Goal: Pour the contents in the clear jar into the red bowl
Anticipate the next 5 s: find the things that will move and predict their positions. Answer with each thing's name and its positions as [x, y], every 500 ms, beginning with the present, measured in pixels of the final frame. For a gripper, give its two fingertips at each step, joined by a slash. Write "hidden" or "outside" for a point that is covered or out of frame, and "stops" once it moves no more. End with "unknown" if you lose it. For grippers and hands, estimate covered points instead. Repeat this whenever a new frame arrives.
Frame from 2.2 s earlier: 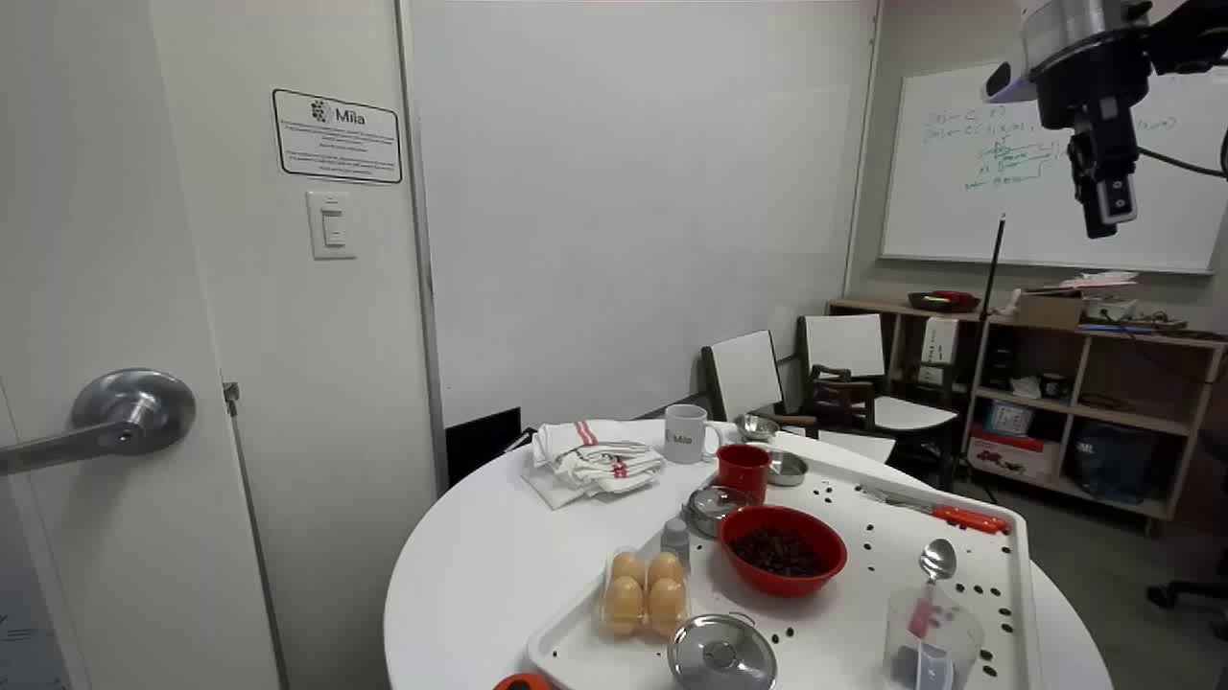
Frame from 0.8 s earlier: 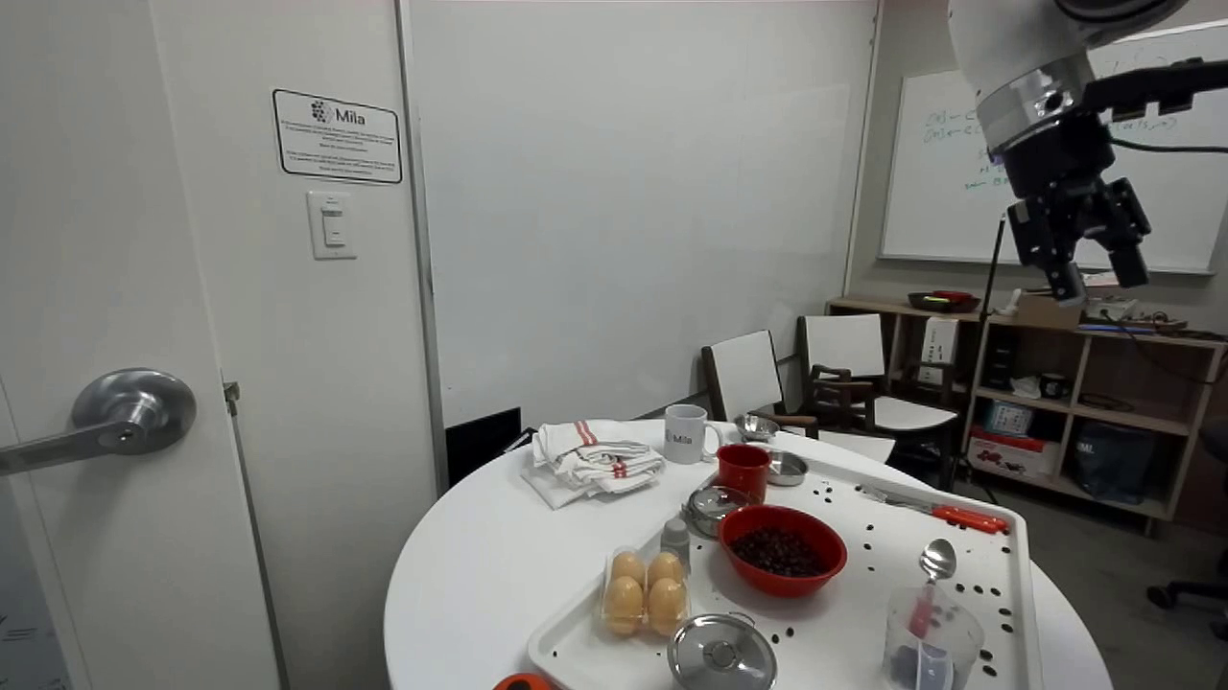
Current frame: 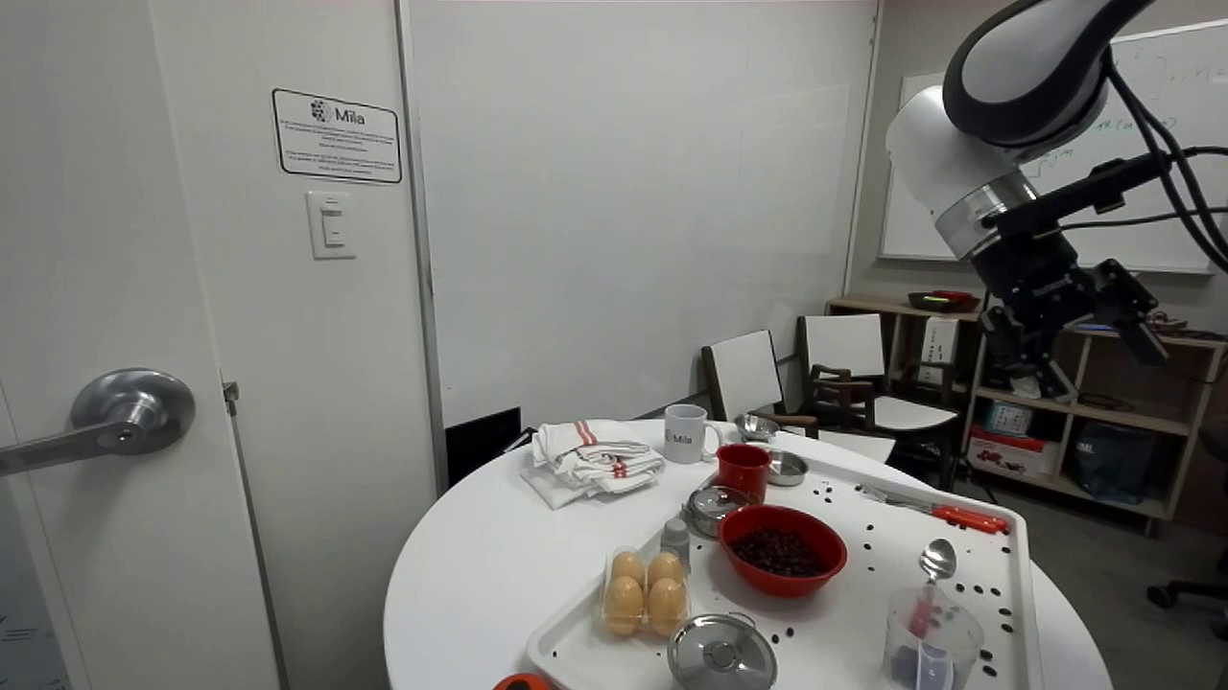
gripper: [1150, 364]/[1070, 399] [1144, 380]/[1032, 423] [1060, 434]/[937, 466] [945, 458]/[849, 468] [944, 457]/[849, 466] [944, 457]/[849, 466] [992, 495]/[890, 499] [1022, 499]/[912, 504] [985, 520]/[886, 515] [946, 530]/[855, 508] [970, 595]/[866, 562]

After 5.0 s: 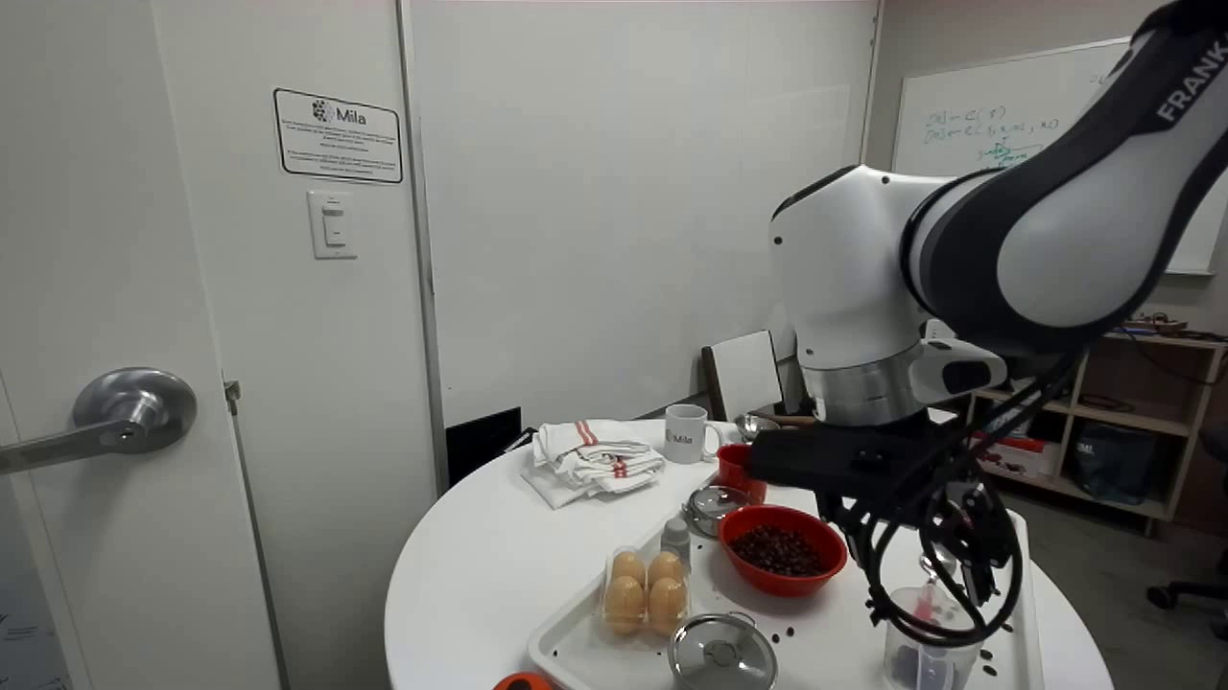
clear plastic measuring jar: [933, 646] [933, 646] [933, 646] [931, 647] [920, 631] [892, 565] [858, 477] [818, 428] [793, 468] [774, 501] [775, 505]
gripper: [970, 595]/[866, 562] [983, 652]/[877, 621] [962, 688]/[866, 661] outside outside [875, 608]/[853, 600] [848, 512]/[827, 509] [802, 449]/[785, 448] [787, 482]/[770, 481] [764, 512]/[745, 508] [779, 496]/[759, 492]

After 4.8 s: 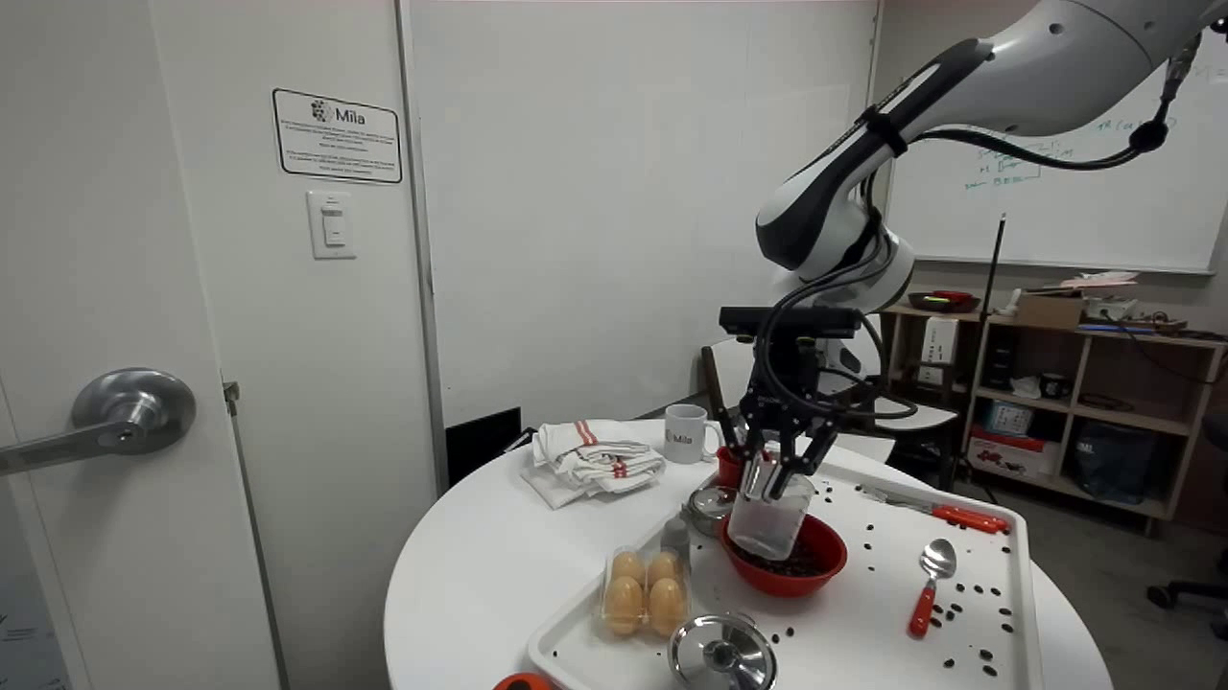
clear plastic measuring jar: [769, 512] [784, 496] [801, 485] [818, 474] [827, 447] [836, 418] [821, 412] [801, 421] [805, 452] [778, 467] [785, 494]
gripper: [770, 508]/[750, 503] [793, 468]/[771, 465] [811, 445]/[789, 444] [850, 431]/[826, 429] [857, 394]/[835, 391] [875, 367]/[854, 363] [860, 363]/[839, 358] [834, 373]/[814, 369] [831, 404]/[810, 404] [802, 431]/[779, 434] [770, 463]/[750, 465]

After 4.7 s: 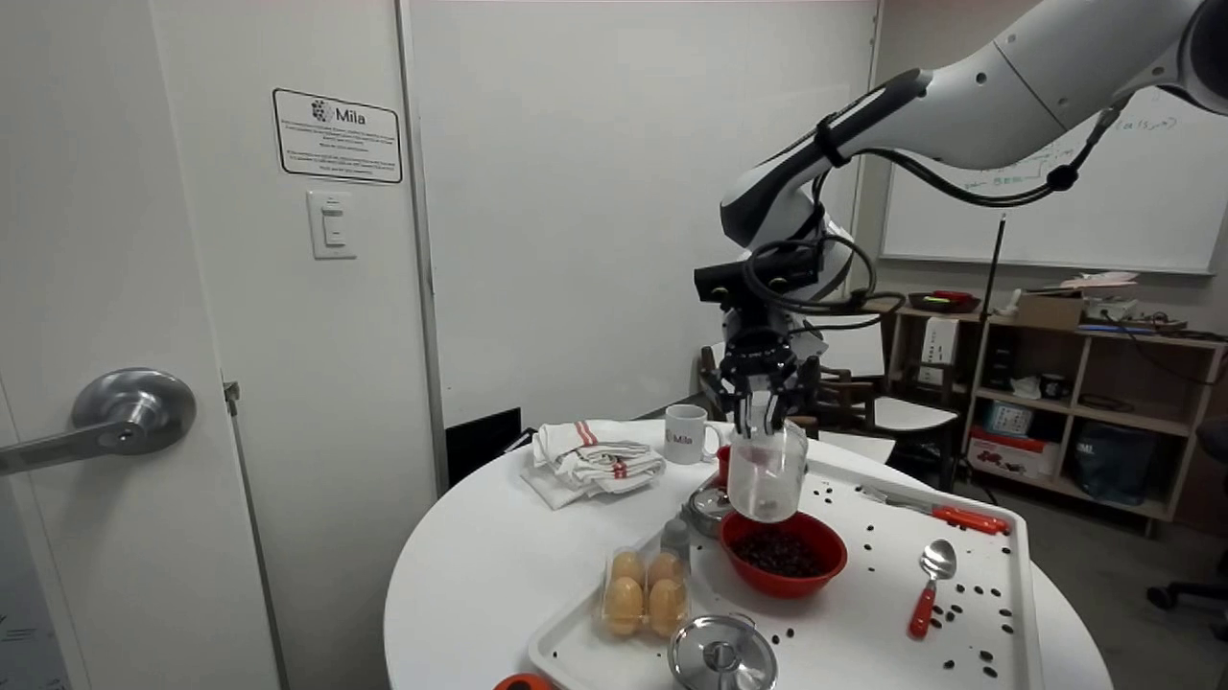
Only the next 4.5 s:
clear plastic measuring jar: [766, 471] [802, 515] [862, 540] [921, 564] [927, 606] [922, 647] [915, 661] stops
gripper: [776, 437]/[754, 439] [784, 495]/[765, 496] [845, 528]/[828, 529] [860, 557]/[849, 557] [853, 599]/[851, 598] [849, 641]/[852, 640] [826, 635]/[843, 636] [787, 577]/[806, 595] [826, 498]/[812, 529] [863, 461]/[861, 474]

